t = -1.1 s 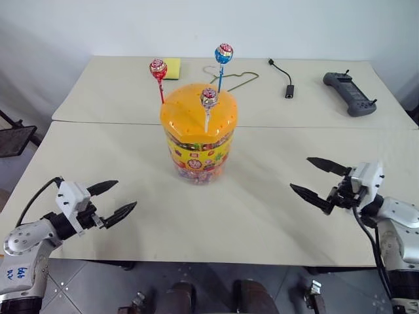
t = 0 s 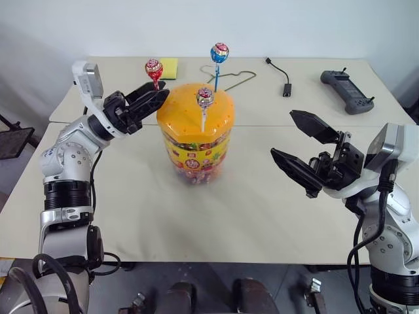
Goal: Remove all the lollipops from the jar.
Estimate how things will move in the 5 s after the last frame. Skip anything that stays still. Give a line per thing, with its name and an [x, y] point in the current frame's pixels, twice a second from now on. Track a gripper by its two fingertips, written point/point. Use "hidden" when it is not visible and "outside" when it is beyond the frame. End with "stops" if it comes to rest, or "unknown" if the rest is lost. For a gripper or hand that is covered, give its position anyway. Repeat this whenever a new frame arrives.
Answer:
red lollipop: [155, 77] [122, 131] [94, 183] [103, 198] [116, 209] [116, 214] [116, 215] [116, 215] [120, 213] [111, 217] [111, 217]
purple lollipop with white stick: [204, 106] [204, 106] [204, 106] [204, 106] [199, 106] [191, 105] [262, 108] [315, 194] [318, 198] [312, 194] hidden
blue lollipop: [218, 62] [216, 61] [214, 61] [214, 61] [210, 61] [203, 62] [205, 62] [203, 62] [214, 62] [197, 63] [196, 63]
left gripper: [165, 82]/[170, 91] [133, 136]/[136, 139] [99, 185]/[102, 187] [84, 172]/[96, 180] [86, 127]/[92, 140] [103, 120]/[103, 134] [122, 139]/[121, 158] [146, 171]/[148, 196] [79, 118]/[80, 130] [93, 122]/[95, 133] [101, 121]/[103, 135]
right gripper: [290, 111]/[270, 149] [263, 149]/[257, 191] [238, 180]/[243, 224] [233, 149]/[229, 189] [212, 113]/[204, 140] [187, 111]/[185, 117] [258, 115]/[255, 122] [322, 195]/[318, 205] [234, 71]/[224, 87] [200, 80]/[198, 84] [201, 64]/[195, 72]

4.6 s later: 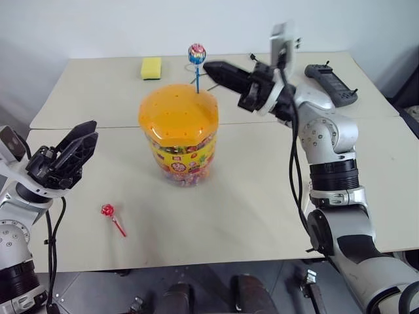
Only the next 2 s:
blue lollipop: [197, 63] [196, 62] [194, 62] [242, 28] [317, 143]
left gripper: [96, 121]/[98, 133] [102, 121]/[104, 135] [107, 121]/[111, 137] [108, 120]/[111, 138] [147, 166]/[149, 193]
right gripper: [204, 63]/[203, 67] [200, 64]/[193, 74] [196, 64]/[183, 80] [236, 23]/[232, 28] [313, 139]/[310, 144]

